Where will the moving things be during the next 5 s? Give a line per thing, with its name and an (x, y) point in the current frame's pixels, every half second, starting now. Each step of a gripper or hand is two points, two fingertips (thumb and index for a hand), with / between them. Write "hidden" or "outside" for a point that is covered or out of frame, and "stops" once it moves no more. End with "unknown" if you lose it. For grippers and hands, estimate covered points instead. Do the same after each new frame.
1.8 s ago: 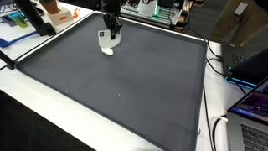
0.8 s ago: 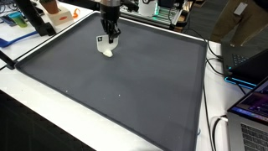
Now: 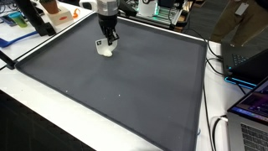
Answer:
white dough lump: (107, 53) (108, 52) (108, 52) (111, 48) (114, 44) stops
white plastic dough scraper: (106, 46) (107, 45) (109, 44) (114, 39) (120, 33) (120, 25) (130, 12) hidden hidden hidden hidden
gripper: (109, 44)/(110, 44) (109, 44)/(110, 45) (112, 42)/(112, 42) (119, 35)/(119, 35) (123, 29)/(123, 29) (123, 22)/(123, 22) (133, 6)/(134, 6) outside outside outside outside

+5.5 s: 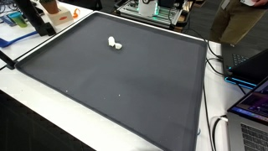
white plastic dough scraper: (249, 1) hidden (234, 1) hidden hidden hidden hidden hidden hidden hidden hidden
gripper: outside outside outside (122, 0)/(137, 3) (118, 8)/(132, 10) (116, 13)/(129, 15) (110, 13)/(123, 16) (108, 17)/(120, 21) (108, 20)/(119, 25) (107, 20)/(119, 25) (107, 24)/(118, 31)

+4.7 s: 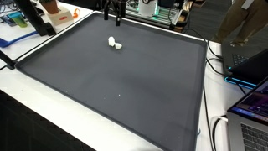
gripper: (106, 21)/(118, 26) (108, 26)/(119, 33) (108, 29)/(119, 35) (106, 26)/(118, 34) (105, 26)/(117, 34) (110, 22)/(123, 28) (104, 26)/(118, 32) (100, 33)/(113, 39) (96, 35)/(108, 42) stops

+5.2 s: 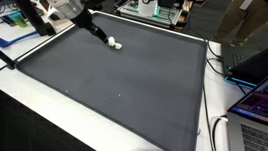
gripper: (95, 34)/(106, 42) (95, 36)/(103, 43) (96, 38)/(104, 46) (96, 39)/(104, 48) (96, 40)/(104, 49) (99, 41)/(107, 49) (100, 32)/(108, 39) (105, 24)/(115, 30) (108, 22)/(118, 28) (111, 27)/(120, 32) (113, 27)/(122, 32)

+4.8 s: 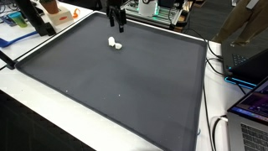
white plastic dough scraper: (234, 2) (234, 2) (234, 2) (234, 2) (234, 2) (236, 5) (237, 7) hidden (164, 1) hidden hidden
human hand: outside outside outside outside outside outside (232, 6)/(232, 10) (201, 0)/(202, 3) (167, 1)/(166, 6) outside outside
gripper: (113, 27)/(122, 32) (111, 27)/(120, 32) (107, 24)/(117, 29) (97, 17)/(109, 20) (106, 18)/(119, 22) (111, 5)/(126, 7) outside outside outside outside outside

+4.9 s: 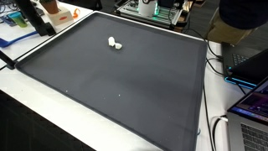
white plastic dough scraper: hidden hidden hidden hidden hidden hidden (123, 4) (124, 6) (126, 9) (127, 12) (124, 21)
gripper: outside outside outside outside (119, 2)/(119, 2) outside (125, 3)/(126, 3) (126, 3)/(127, 3) (127, 5)/(127, 6) (126, 8)/(127, 8) (124, 19)/(124, 19)

